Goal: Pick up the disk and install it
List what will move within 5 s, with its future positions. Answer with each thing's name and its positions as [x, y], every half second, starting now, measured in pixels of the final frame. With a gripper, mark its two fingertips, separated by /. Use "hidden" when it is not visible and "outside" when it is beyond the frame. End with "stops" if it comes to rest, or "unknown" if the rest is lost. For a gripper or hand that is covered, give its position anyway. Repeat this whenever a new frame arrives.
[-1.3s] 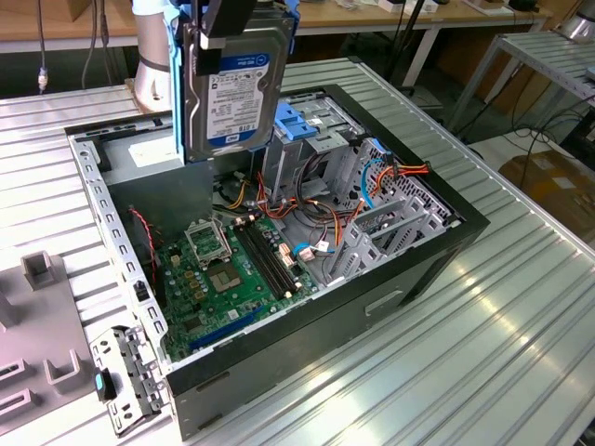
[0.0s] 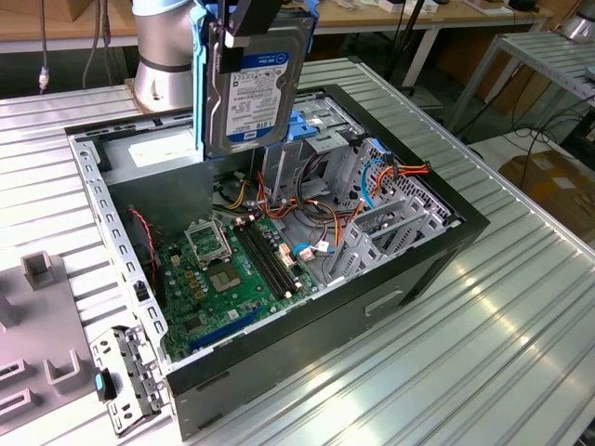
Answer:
hard disk in blue caddy: [253, 80] [257, 80] [260, 80] [264, 80] [267, 80] [271, 83] [275, 89] [286, 101] [301, 117] [315, 119] [331, 117]
gripper: [215, 53]/[228, 69] [222, 52]/[235, 68] [229, 52]/[243, 68] [230, 51]/[243, 68] [230, 52]/[244, 68] [233, 55]/[246, 71] [239, 61]/[253, 78] [252, 76]/[267, 95] [266, 90]/[282, 110] [278, 91]/[294, 110] [298, 88]/[315, 106]

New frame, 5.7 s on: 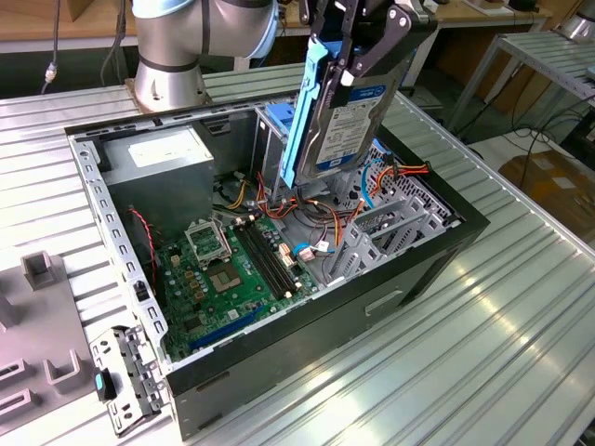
hard disk in blue caddy: [347, 114] [351, 118] [356, 122] [360, 125] [366, 129] [377, 135] [387, 140] [397, 145] [401, 151] [406, 157] [410, 163]
gripper: [319, 85]/[336, 103] [319, 85]/[336, 103] [322, 88]/[339, 106] [330, 96]/[348, 114] [347, 99]/[365, 117] [361, 101]/[379, 119] [371, 110]/[389, 128] [386, 115]/[404, 132] [393, 118]/[410, 135] [396, 125]/[414, 142] [399, 137]/[416, 154]

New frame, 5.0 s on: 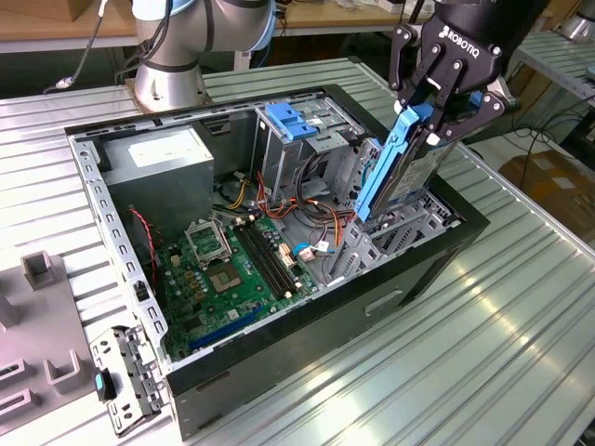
hard disk in blue caddy: [410, 163] [410, 164] [410, 166] [411, 168] [411, 170] [411, 170] [410, 171] [409, 173] [408, 174] stops
gripper: [399, 137]/[416, 154] [402, 145]/[419, 162] [402, 146]/[419, 162] [401, 146]/[418, 163] [400, 148]/[417, 164] [399, 149]/[416, 166] [399, 149]/[416, 166] [398, 151]/[415, 168] [397, 154]/[413, 170] stops

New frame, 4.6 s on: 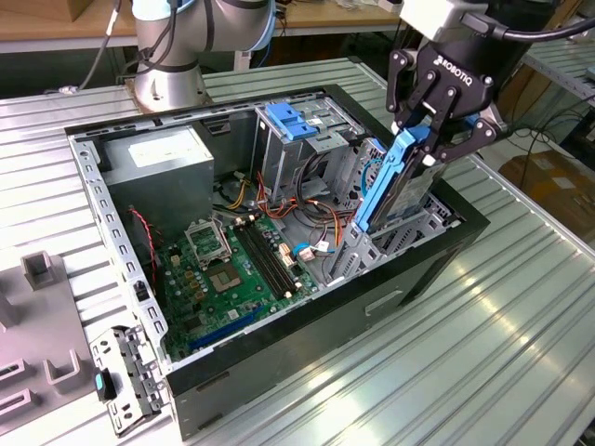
hard disk in blue caddy: [407, 177] [407, 177] [406, 177] [406, 178] [405, 181] [403, 184] [400, 188] [397, 193] [395, 198] [392, 203] [387, 210]
gripper: [396, 155]/[412, 172] [395, 157]/[411, 173] [395, 157]/[411, 173] [395, 157]/[411, 174] [394, 159]/[410, 175] [391, 164]/[407, 180] [389, 169]/[404, 185] [385, 176]/[400, 192] [382, 181]/[397, 197] [379, 187]/[394, 203] [379, 187]/[394, 203]

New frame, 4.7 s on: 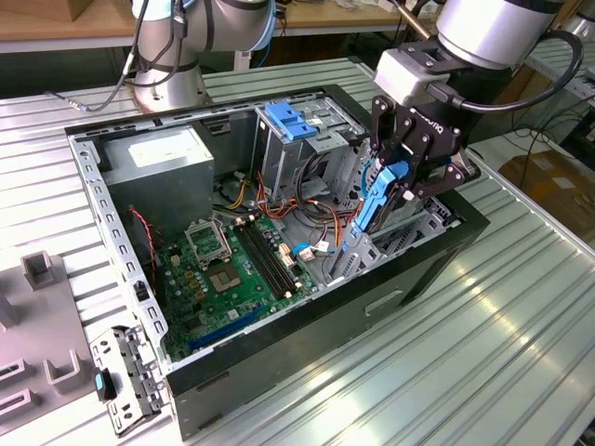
hard disk in blue caddy: [390, 204] [385, 214] [379, 224] [374, 234] stops
gripper: [379, 187]/[394, 203] [379, 186]/[394, 203] [375, 185]/[396, 209] [379, 200]/[385, 207] [382, 203]/[382, 203] [382, 203]/[382, 204] [382, 203]/[382, 204] [383, 203]/[383, 203] [387, 201]/[387, 202] [392, 199]/[392, 200] [396, 198]/[397, 198]

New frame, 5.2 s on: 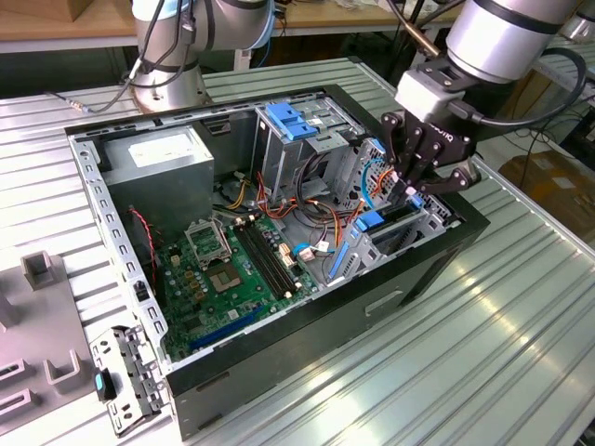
gripper: [397, 198]/[397, 198] [401, 194]/[401, 194] [409, 188]/[409, 188] [416, 183]/[417, 184] [422, 180]/[422, 180] [423, 179]/[423, 179] [424, 178]/[424, 178] [424, 177]/[425, 178] [425, 178]/[425, 178] [425, 176]/[426, 176] [425, 170]/[426, 170]

